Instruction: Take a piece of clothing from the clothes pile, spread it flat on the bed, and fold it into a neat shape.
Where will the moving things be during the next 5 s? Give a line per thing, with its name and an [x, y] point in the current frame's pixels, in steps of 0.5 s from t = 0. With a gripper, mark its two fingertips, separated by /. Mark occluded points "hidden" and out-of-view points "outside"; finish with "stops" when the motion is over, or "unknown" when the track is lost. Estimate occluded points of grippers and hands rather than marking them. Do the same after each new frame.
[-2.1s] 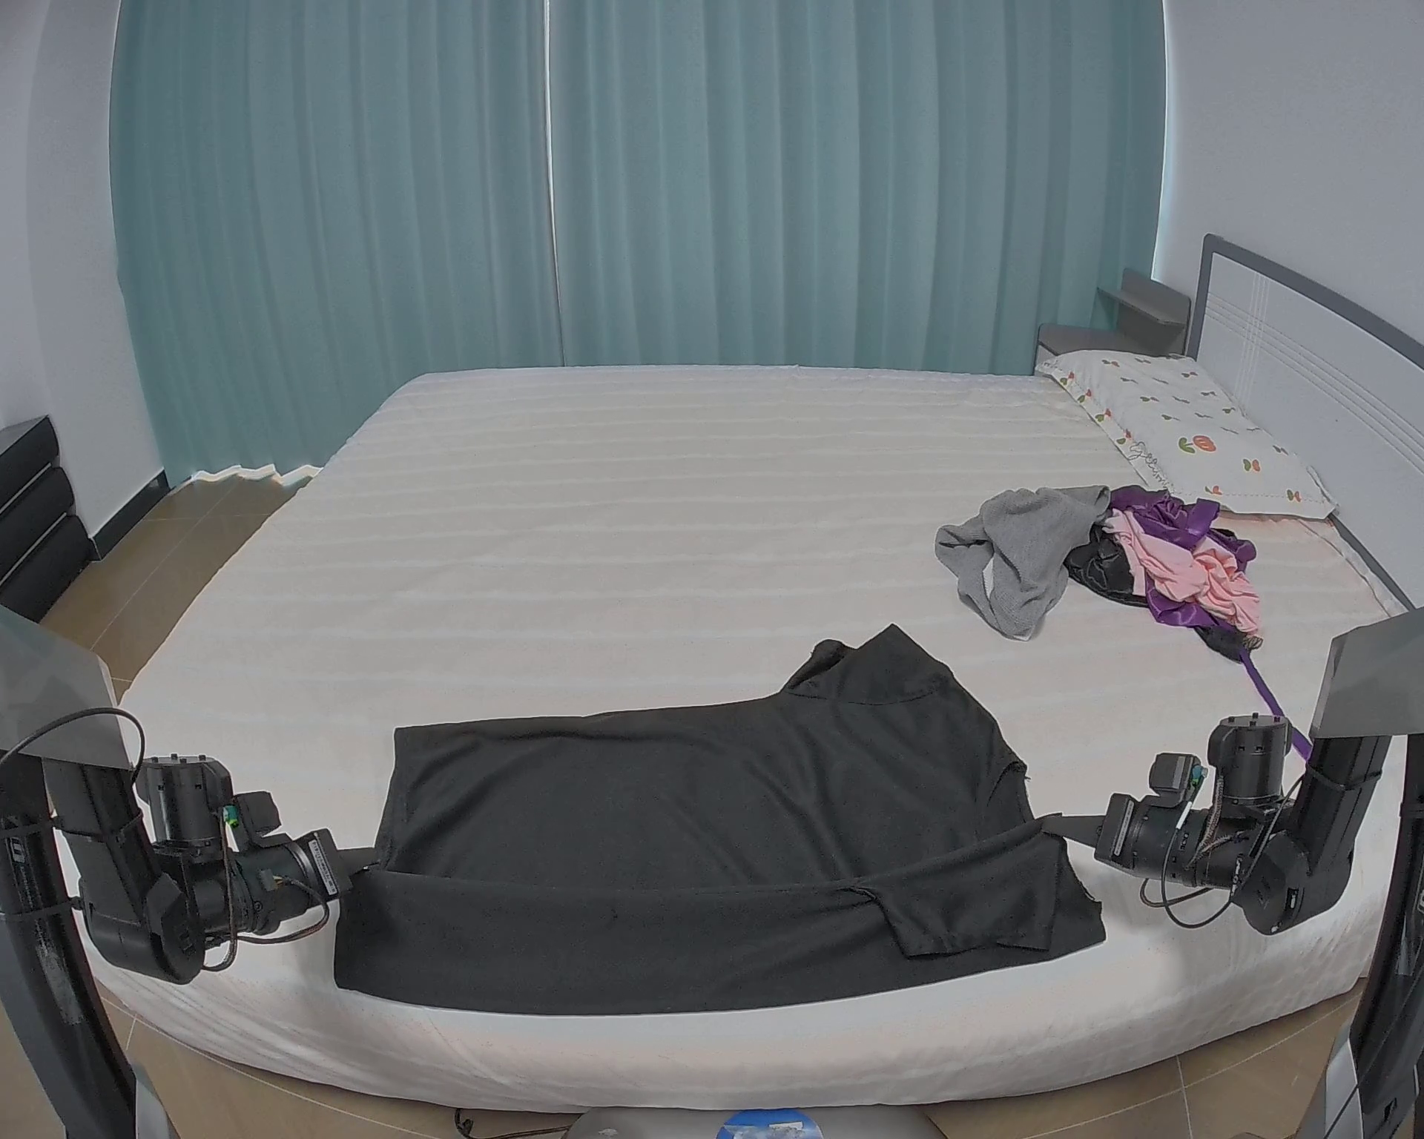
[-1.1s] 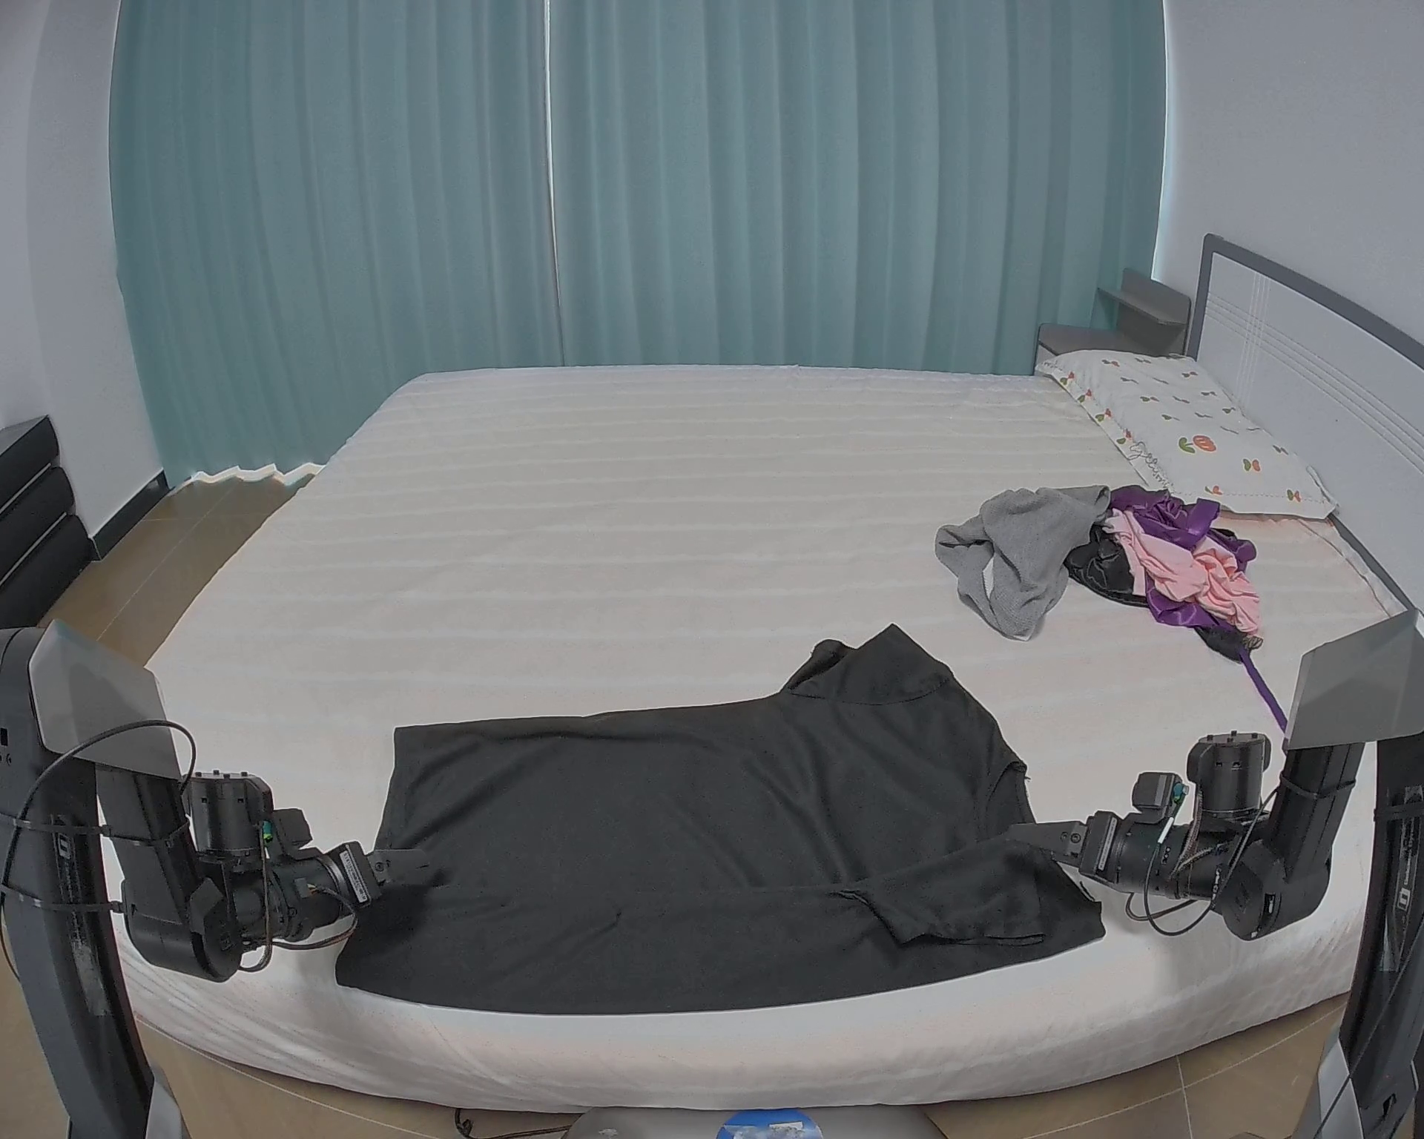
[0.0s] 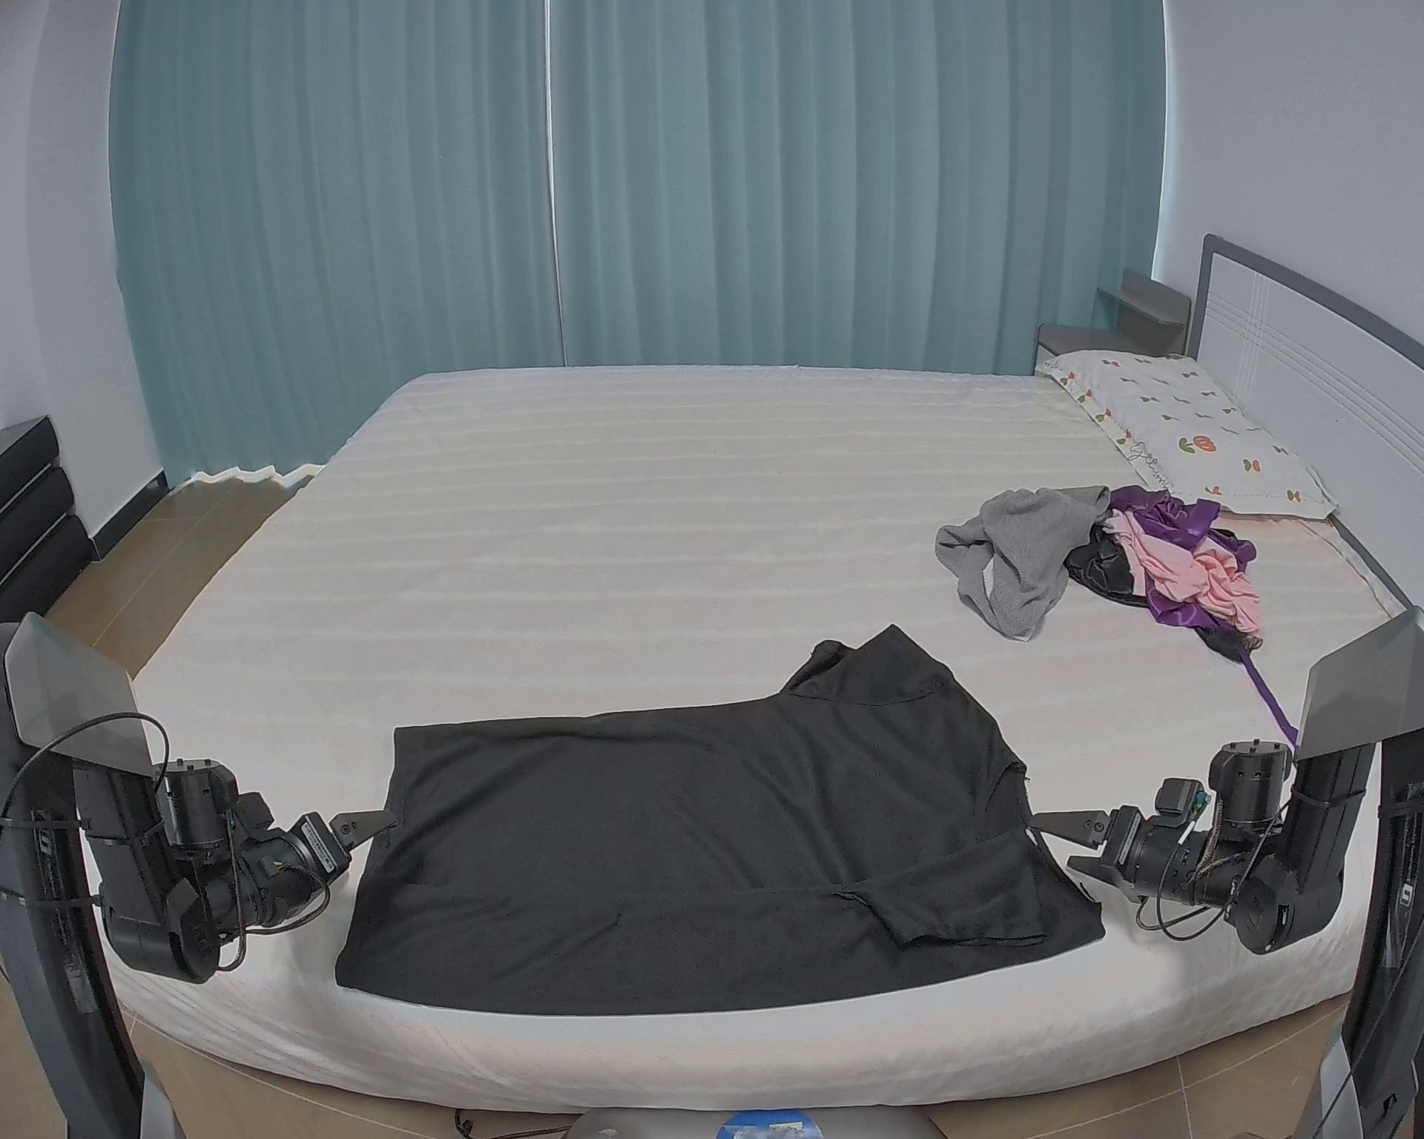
robot's left gripper: [340, 866]/[390, 820] [336, 840]/[379, 784] [357, 789]/[401, 732] [380, 728]/[426, 673] [383, 751]/[432, 700] [387, 762]/[436, 712] [400, 756]/[429, 729] [391, 728]/[394, 725] [388, 724]/[391, 721] [389, 730]/[392, 727] [388, 743]/[391, 740]
robot's right gripper: [1035, 823]/[1072, 863] [1035, 822]/[1073, 861] [1033, 824]/[1071, 863] [1031, 826]/[1069, 865] [1030, 829]/[1068, 868] [1030, 829]/[1068, 868] [1030, 828]/[1068, 867] [1030, 825]/[1068, 864] [1022, 786]/[1063, 823] [962, 714]/[1014, 754] [929, 655]/[985, 697]

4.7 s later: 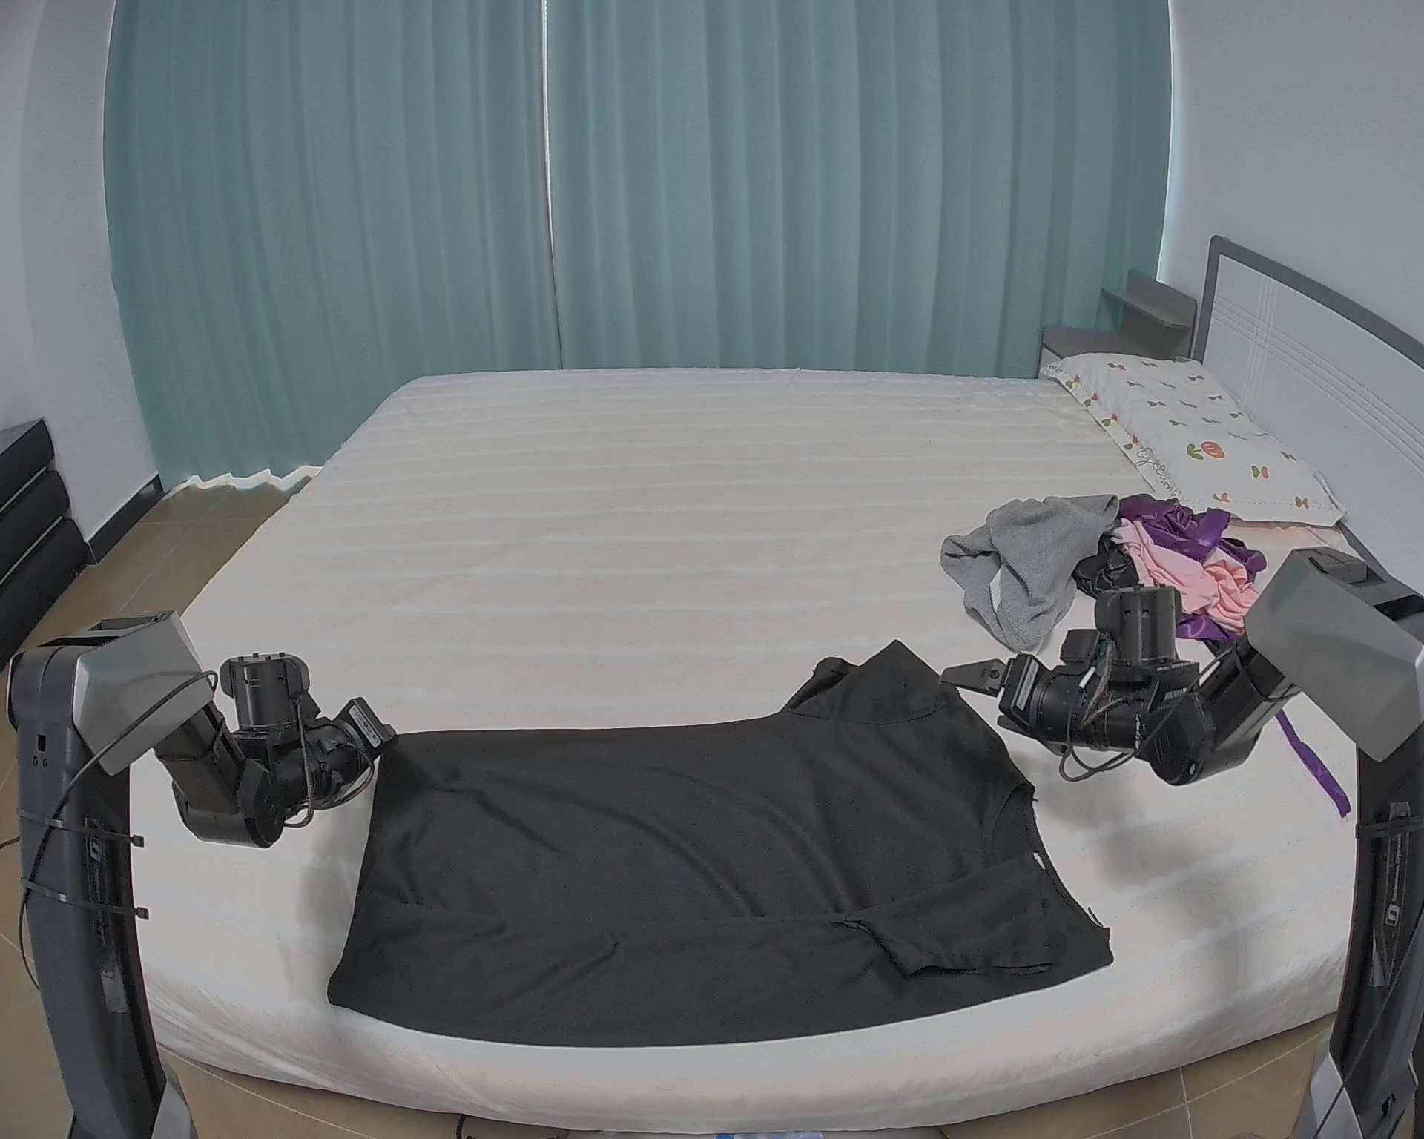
robot's left gripper: [389, 736]/[392, 734] [388, 744]/[391, 742] [388, 743]/[391, 740] [387, 739]/[390, 736] [381, 723]/[383, 720] [372, 707]/[375, 704] [360, 697]/[362, 694] [356, 695]/[359, 692] [358, 700]/[361, 697] [353, 717]/[356, 714] [354, 763]/[357, 761]
robot's right gripper: [946, 683]/[1001, 725] [922, 657]/[980, 697] [913, 663]/[970, 701] [949, 689]/[952, 692] [982, 664]/[985, 666] [988, 652]/[991, 655] [993, 647]/[996, 649] [989, 633]/[992, 636] [994, 642]/[997, 645] [1003, 670]/[1005, 673] [1016, 715]/[1019, 718]

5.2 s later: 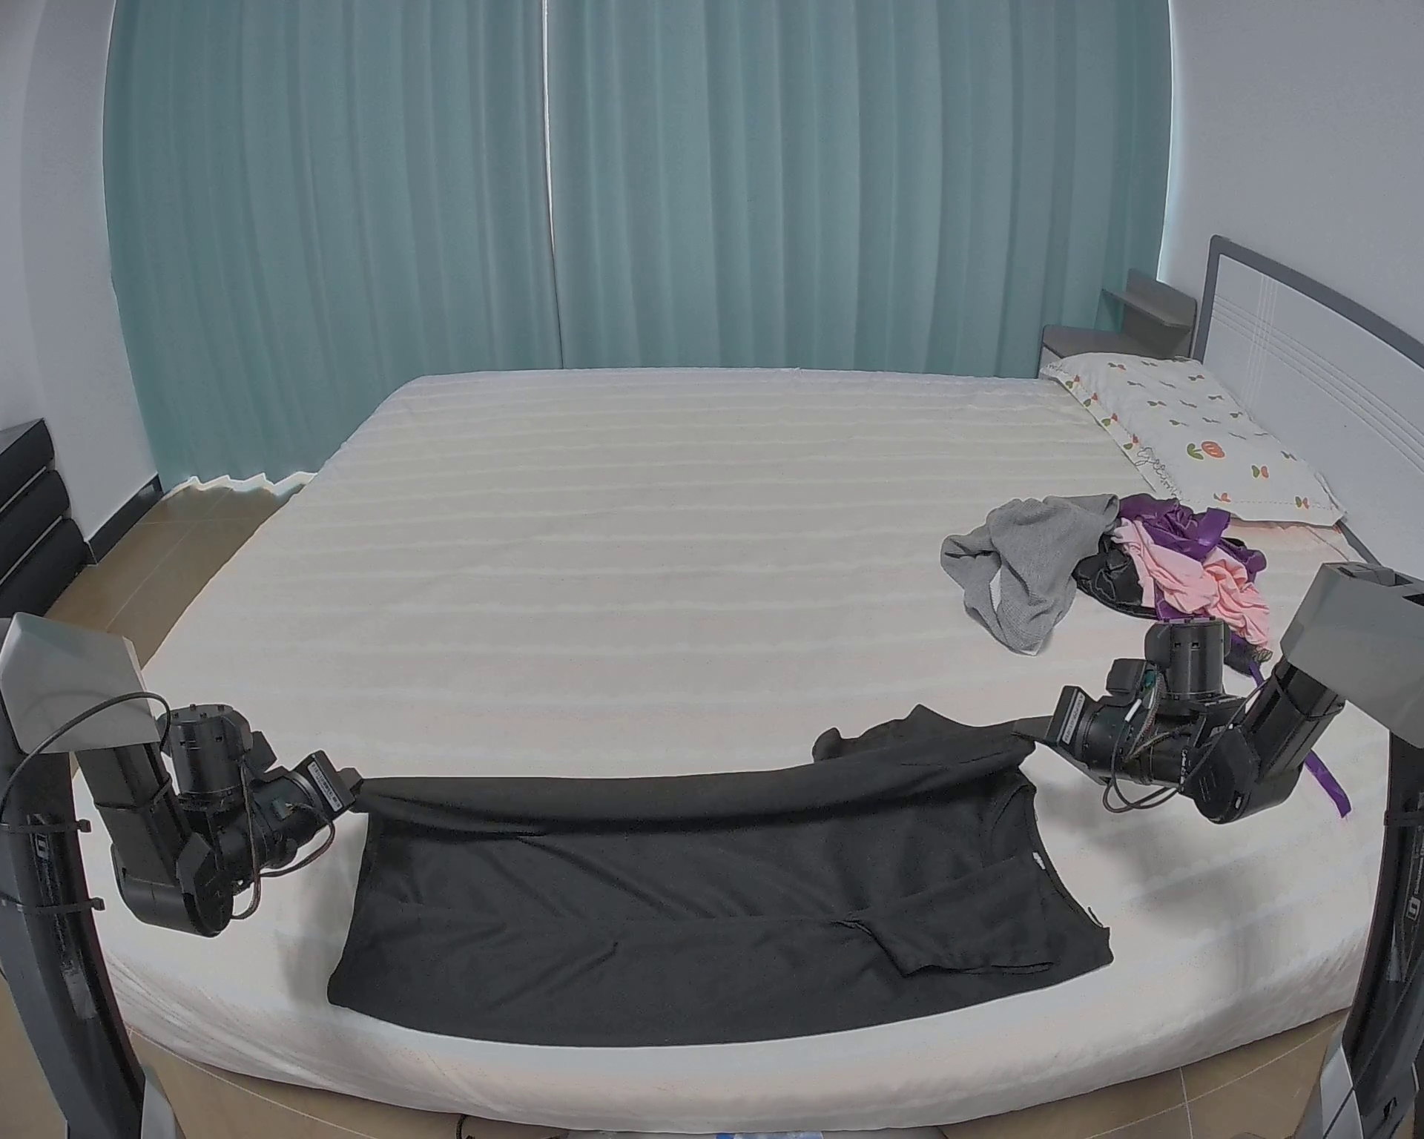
black T-shirt: [721, 888] [722, 902] [723, 908] stops
robot's left gripper: [352, 779]/[355, 776] [358, 828]/[361, 826] [363, 865]/[366, 863] [341, 831]/[344, 829] [342, 855]/[345, 853] [346, 883]/[349, 881] [350, 895]/[358, 890] [325, 900]/[384, 863] [337, 843]/[394, 800] [362, 837]/[420, 794] [366, 842]/[413, 807]
robot's right gripper: [1020, 731]/[1024, 733] [1032, 787]/[1035, 789] [1033, 827]/[1036, 828] [1041, 785]/[1043, 787] [1044, 814]/[1047, 815] [1045, 841]/[1048, 843] [1037, 854]/[1041, 855] [1021, 801]/[1072, 833] [1014, 756]/[1058, 802] [1011, 758]/[1053, 809] [1010, 765]/[1051, 816]

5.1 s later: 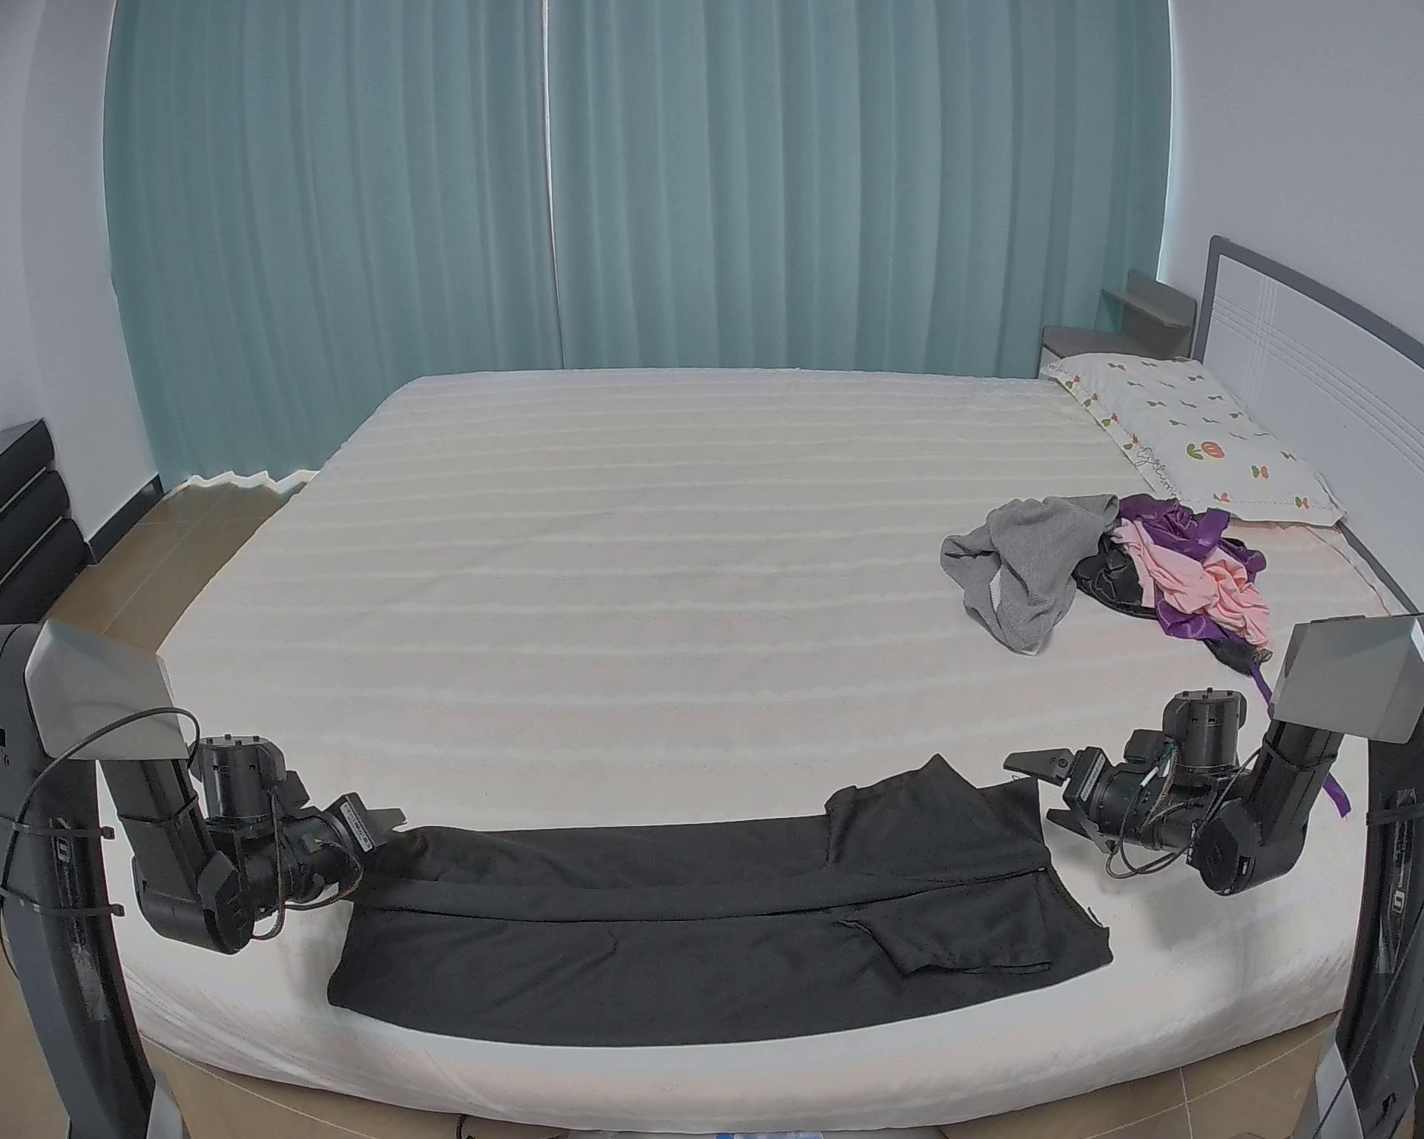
robot's left gripper: [376, 836]/[402, 817] [356, 815]/[358, 812] [352, 805]/[355, 802] [352, 806]/[355, 803] [352, 804]/[355, 801] [333, 832]/[382, 778] [339, 800]/[385, 733] [390, 857]/[446, 796] [391, 919]/[457, 868] [359, 902]/[426, 851] [333, 922]/[401, 873]
robot's right gripper: [1010, 765]/[1051, 816] [1009, 764]/[1051, 814] [1001, 752]/[1044, 801] [1016, 775]/[1020, 779] [1033, 758]/[1037, 762] [1018, 737]/[1057, 782] [1030, 724]/[1069, 778] [1025, 743]/[1065, 796] [1027, 748]/[1066, 801] [1037, 750]/[1077, 805] [1034, 790]/[1080, 846]

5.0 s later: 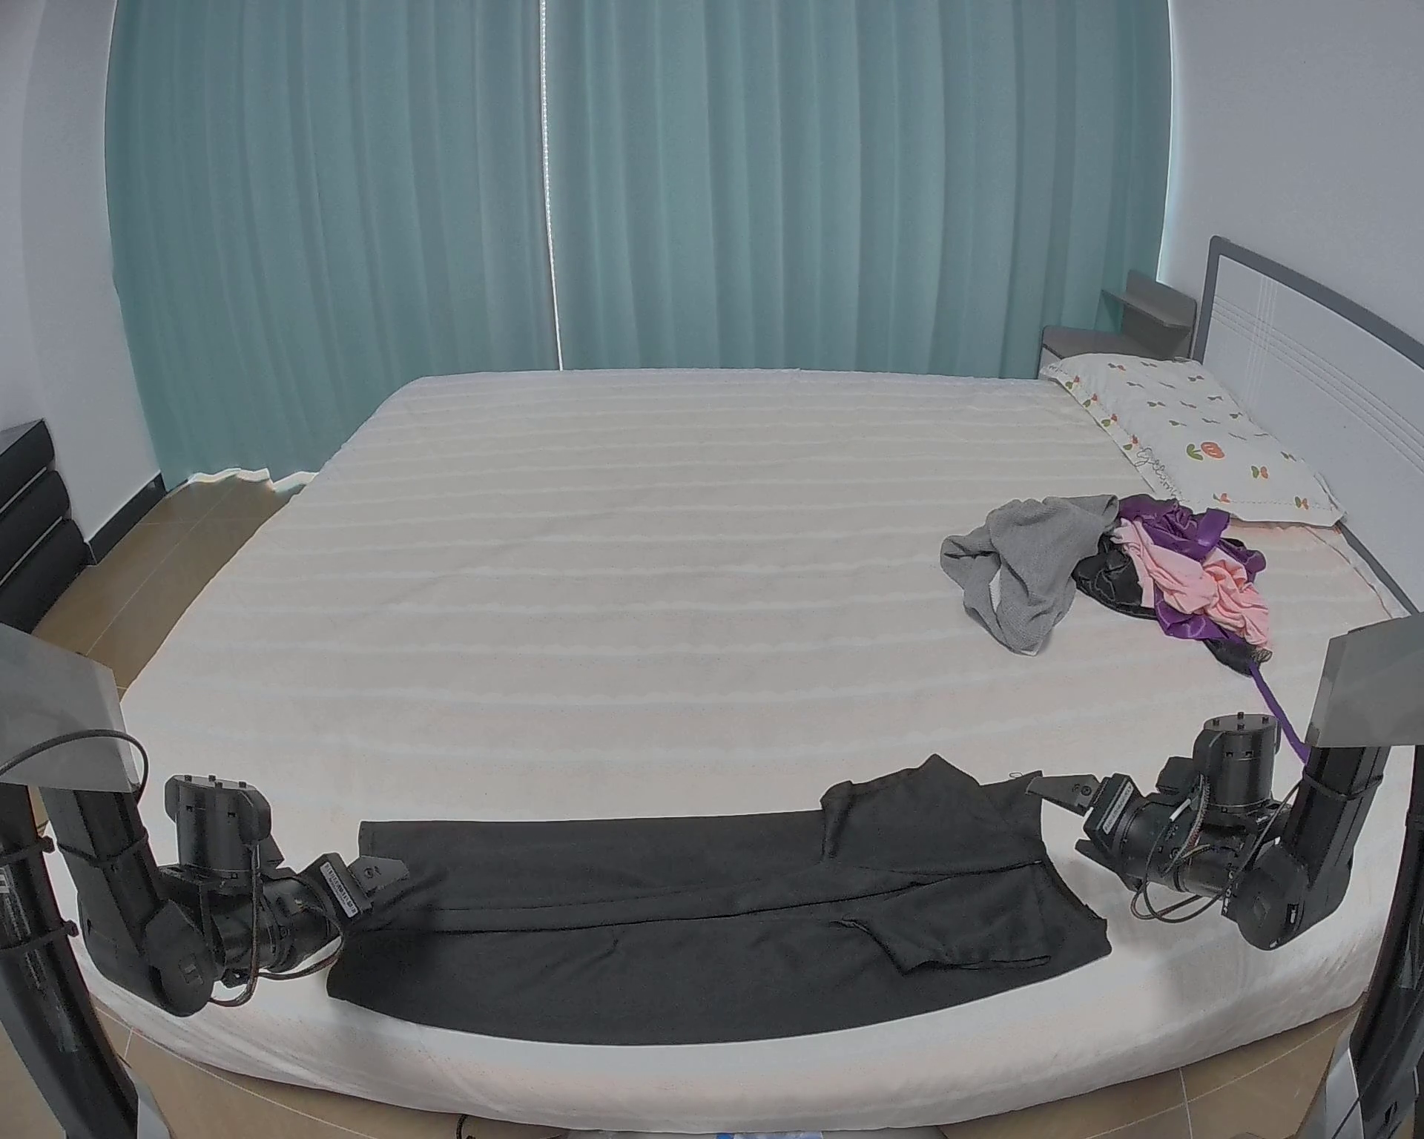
black T-shirt: [721, 914] [721, 914] [721, 914] [721, 914] [721, 914] [717, 908] [711, 882] [710, 865] [718, 897] [721, 907] [721, 909]
robot's left gripper: [333, 922]/[401, 873] [360, 911]/[390, 890] [359, 884]/[363, 881] [356, 854]/[360, 850] [357, 846]/[361, 843] [352, 816]/[356, 812] [347, 689]/[350, 684] [351, 715]/[354, 711] [351, 810]/[354, 807] [358, 852]/[361, 849] [352, 857]/[356, 854]
robot's right gripper: [1034, 790]/[1080, 846] [1018, 806]/[1069, 861] [991, 822]/[1049, 875] [986, 812]/[1045, 869] [982, 811]/[1030, 858] [1014, 801]/[1017, 805] [1002, 652]/[1005, 656] [1005, 696]/[1007, 700] [1015, 783]/[1018, 786] [1016, 832]/[1020, 834] [1023, 833]/[1026, 836]

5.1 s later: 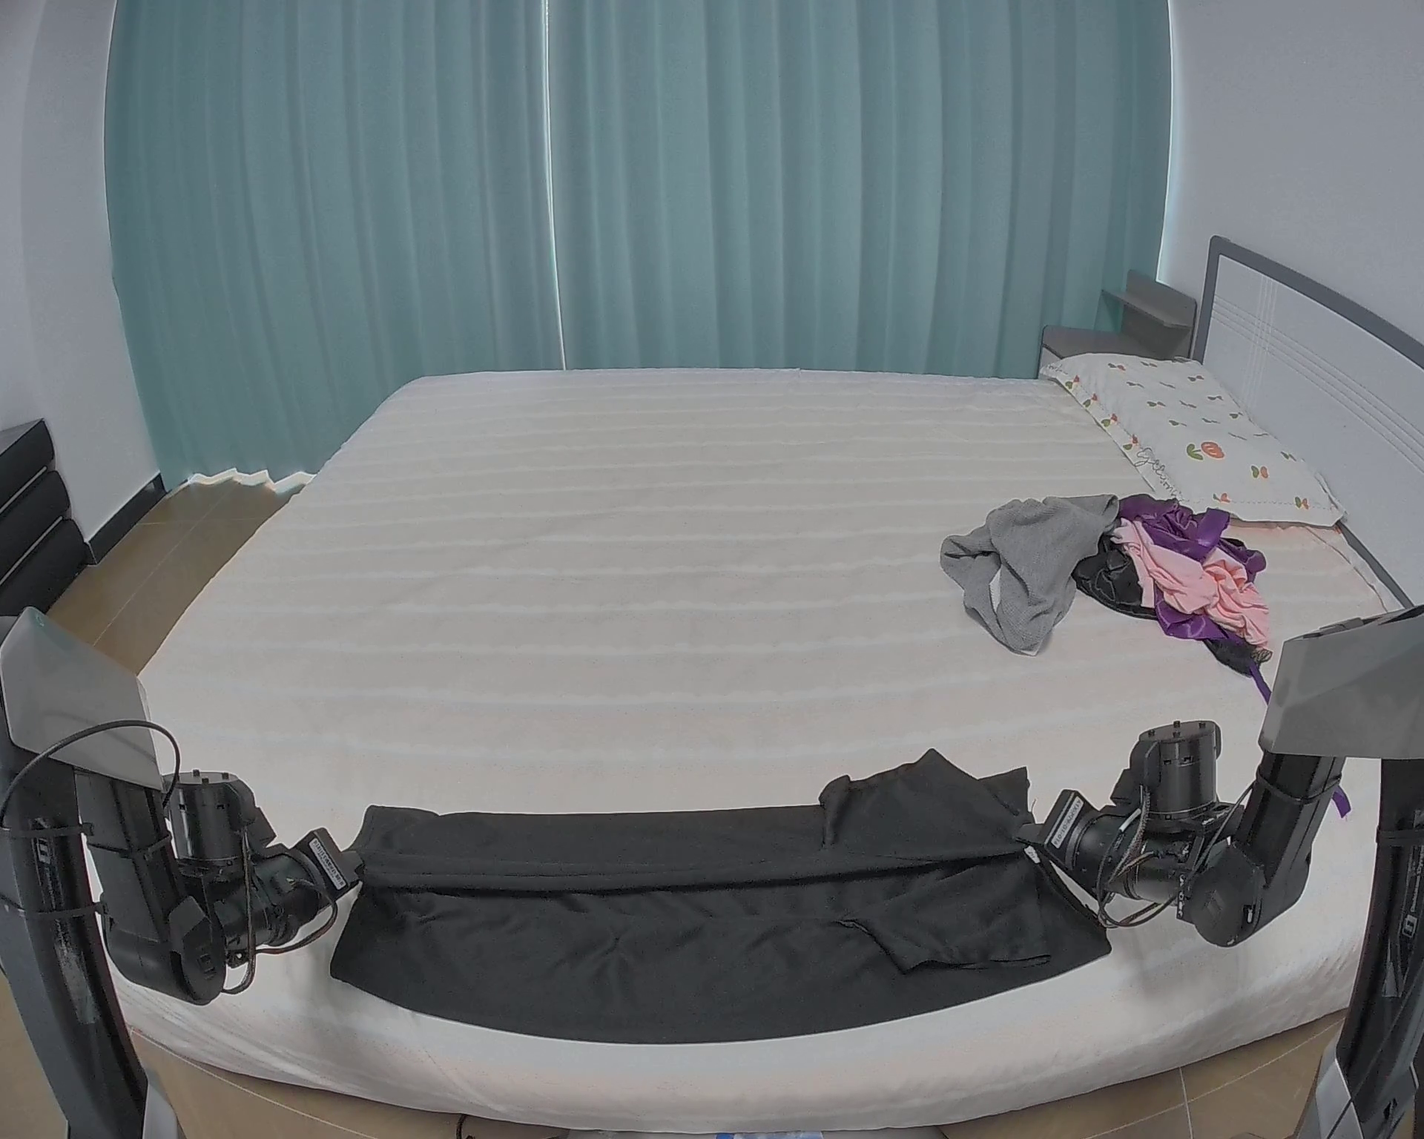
robot's left gripper: [352, 863]/[356, 860] [332, 901]/[387, 861] [326, 839]/[384, 786] [360, 813]/[416, 758] [372, 828]/[420, 784] [381, 805]/[384, 802] [383, 806]/[386, 803] [382, 807]/[386, 804] [359, 829]/[409, 779] [336, 866]/[389, 802] [333, 924]/[386, 860]
robot's right gripper: [1024, 836]/[1027, 839] [1005, 836]/[1040, 863] [1013, 748]/[1065, 802] [1013, 746]/[1058, 805] [1014, 756]/[1059, 814] [1009, 746]/[1054, 802] [999, 763]/[1023, 787] [1025, 766]/[1029, 770] [1017, 751]/[1044, 783] [1038, 761]/[1074, 824] [1052, 795]/[1087, 858]

